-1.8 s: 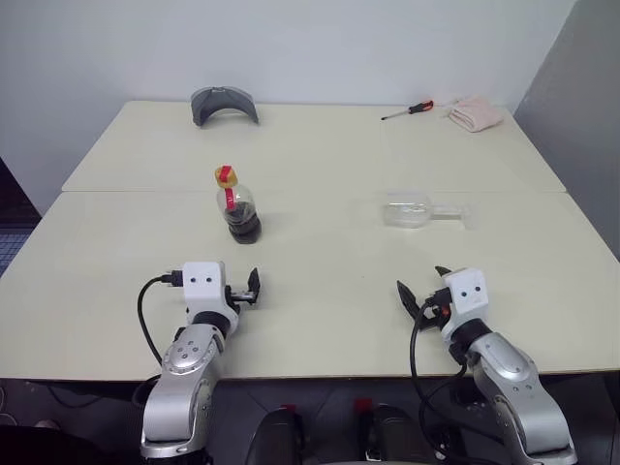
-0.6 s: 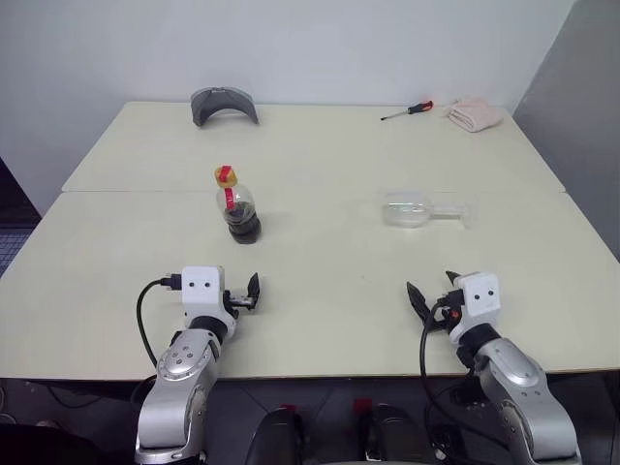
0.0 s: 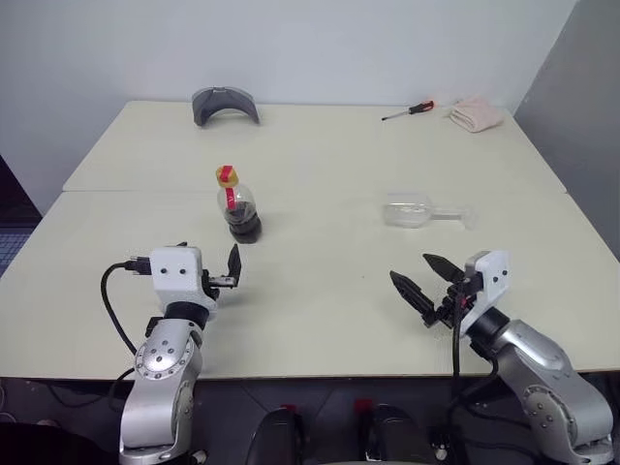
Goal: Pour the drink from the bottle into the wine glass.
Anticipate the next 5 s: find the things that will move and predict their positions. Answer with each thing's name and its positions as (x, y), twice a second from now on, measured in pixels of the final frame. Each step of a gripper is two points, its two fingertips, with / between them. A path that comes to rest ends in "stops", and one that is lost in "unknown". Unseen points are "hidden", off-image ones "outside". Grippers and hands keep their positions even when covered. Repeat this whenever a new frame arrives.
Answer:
plastic bottle of dark drink: (237, 207) (237, 207) (240, 206) (242, 205) (246, 204) (251, 200) (247, 198) (251, 196) (254, 196) (254, 206) (286, 224)
yellow bottle cap with red tape: (226, 176) (226, 176) (229, 175) (232, 174) (237, 174) (242, 169) (236, 168) (242, 166) (244, 166) (242, 173) (283, 189)
left gripper: (236, 243)/(185, 241) (244, 233)/(196, 234) (254, 225)/(208, 224) (264, 216)/(220, 213) (271, 206)/(227, 202) (274, 197)/(230, 194) (270, 193)/(227, 189) (278, 190)/(234, 184) (278, 188)/(239, 182) (276, 195)/(241, 189) (314, 224)/(289, 206)
right gripper: (389, 271)/(422, 255) (372, 260)/(399, 240) (366, 259)/(395, 241) (361, 259)/(390, 241) (360, 260)/(390, 242) (361, 262)/(392, 244) (362, 263)/(392, 245) (362, 263)/(393, 245) (362, 263)/(393, 245) (360, 250)/(391, 230) (318, 193)/(350, 168)

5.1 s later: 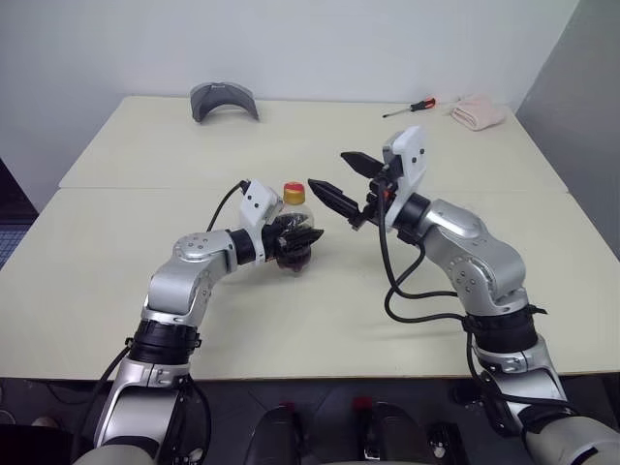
plastic bottle of dark drink: (294, 228) (300, 226) (306, 225) (309, 224) (310, 223) (311, 222) (311, 220) (312, 219) (312, 219) (312, 221) (311, 231)
yellow bottle cap with red tape: (294, 193) (300, 190) (306, 188) (310, 187) (311, 185) (312, 183) (313, 182) (313, 180) (313, 180) (312, 180) (310, 186)
left gripper: (324, 231)/(301, 209) (330, 230)/(309, 209) (336, 229)/(317, 208) (340, 229)/(322, 208) (340, 229)/(323, 208) (340, 228)/(324, 208) (340, 227)/(325, 207) (342, 226)/(326, 205) (344, 225)/(326, 205) (344, 227)/(328, 208) (346, 239)/(334, 219)
right gripper: (308, 179)/(340, 154) (300, 180)/(331, 157) (292, 181)/(322, 159) (287, 183)/(316, 162) (291, 187)/(315, 167) (294, 191)/(313, 173) (295, 192)/(312, 176) (289, 184)/(312, 169) (289, 164)/(311, 155) (289, 171)/(304, 164) (287, 175)/(297, 165)

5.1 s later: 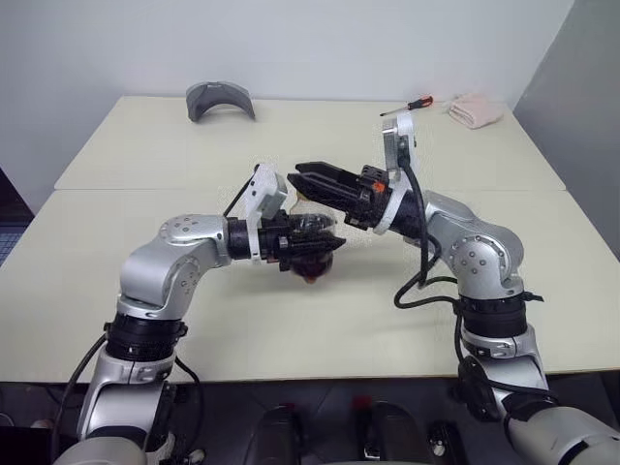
plastic bottle of dark drink: (311, 232) (309, 250) (313, 244) (309, 228) (305, 211) (306, 213) (306, 213) (306, 231) (309, 242) (308, 229) (308, 217)
yellow bottle cap with red tape: (310, 187) (306, 203) (314, 202) (308, 188) (301, 173) (303, 175) (304, 175) (302, 189) (305, 198) (305, 190) (304, 177)
left gripper: (347, 241)/(335, 221) (344, 264)/(339, 240) (347, 259)/(340, 236) (341, 239)/(329, 217) (335, 219)/(318, 199) (339, 220)/(321, 200) (339, 221)/(321, 201) (341, 244)/(332, 221) (345, 258)/(340, 234) (343, 239)/(330, 217) (341, 225)/(324, 205)
right gripper: (287, 175)/(295, 166) (282, 197)/(286, 184) (277, 199)/(293, 173) (280, 194)/(302, 169) (284, 190)/(311, 165) (285, 166)/(313, 146) (285, 168)/(297, 157) (284, 182)/(291, 168) (280, 193)/(287, 173) (287, 182)/(305, 156) (286, 181)/(311, 155)

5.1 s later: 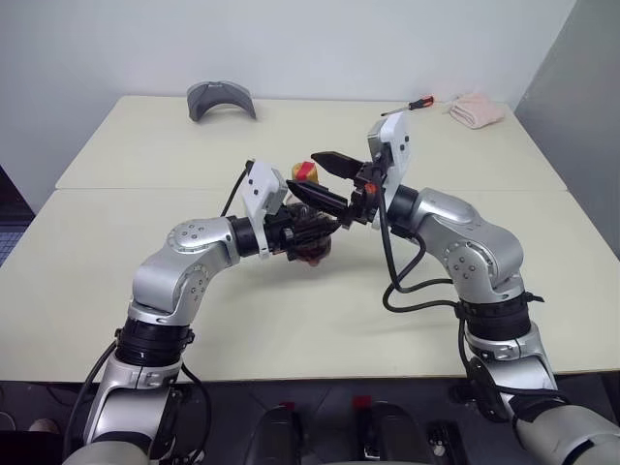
right gripper: (285, 181)/(311, 155) (290, 180)/(314, 154) (299, 181)/(321, 155) (314, 186)/(332, 160) (297, 180)/(318, 153) (292, 177)/(314, 150) (290, 173)/(313, 146) (302, 178)/(324, 150) (310, 185)/(331, 158) (293, 178)/(315, 150) (297, 178)/(320, 149)

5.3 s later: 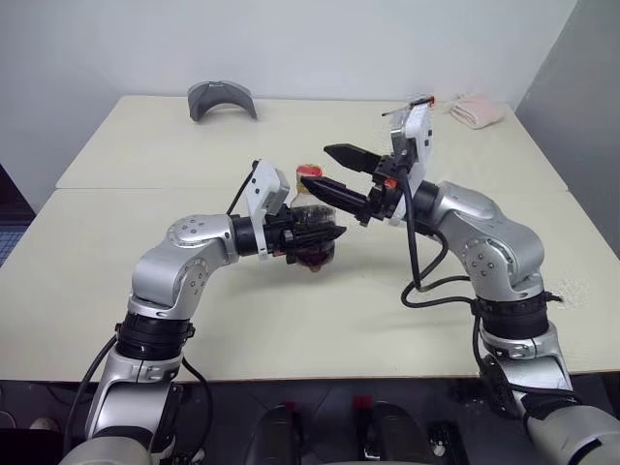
plastic bottle of dark drink: (312, 219) (312, 219) (312, 219) (312, 219) (313, 219) (313, 219) (313, 219) (313, 221) (313, 227) (306, 239) (307, 248)
yellow bottle cap with red tape: (309, 177) (309, 177) (309, 176) (309, 176) (309, 176) (310, 176) (310, 175) (310, 170) (324, 164) (382, 211) (426, 242)
left gripper: (347, 229)/(330, 207) (347, 229)/(330, 207) (347, 229)/(330, 207) (347, 229)/(330, 207) (347, 229)/(330, 207) (348, 229)/(330, 207) (348, 229)/(330, 207) (348, 229)/(331, 208) (347, 234)/(330, 213) (340, 243)/(321, 222) (342, 252)/(323, 231)
right gripper: (300, 178)/(324, 148) (312, 190)/(331, 160) (294, 182)/(315, 153) (288, 177)/(311, 150) (300, 179)/(323, 151) (299, 185)/(319, 157) (292, 181)/(310, 156) (295, 171)/(304, 158) (309, 165)/(314, 155) (367, 210)/(378, 201) (414, 238)/(431, 233)

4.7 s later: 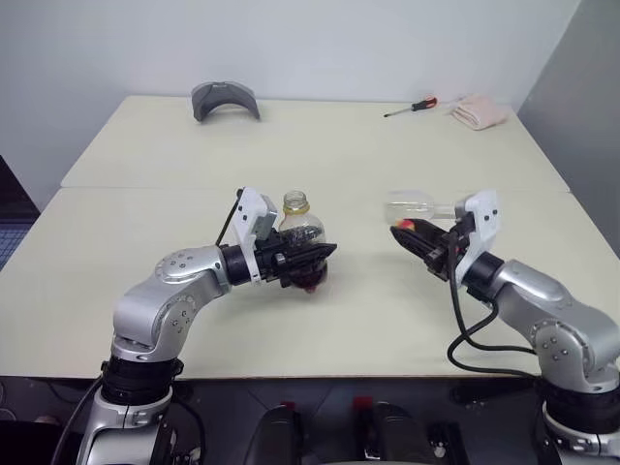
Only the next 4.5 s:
plastic bottle of dark drink: (303, 243) (309, 251) (310, 250) (283, 236) (227, 185) (215, 185) (215, 195) (210, 196) stops
yellow bottle cap with red tape: (405, 230) (441, 251) (442, 273) (440, 272) hidden hidden hidden hidden hidden hidden
left gripper: (337, 246)/(318, 226) (345, 256)/(326, 234) (345, 255)/(327, 234) (315, 236)/(292, 218) (252, 173)/(218, 166) (236, 171)/(202, 167) (235, 184)/(196, 181) (234, 189)/(187, 185) (229, 199)/(181, 195) (224, 215)/(175, 209)
right gripper: (390, 228)/(403, 219) (429, 245)/(449, 243) (423, 262)/(467, 260) (387, 246)/(423, 223) (317, 244)/(346, 212) (300, 227)/(333, 199) (296, 222)/(330, 196) (298, 220)/(332, 195) (297, 220)/(331, 195) (296, 223)/(330, 200)

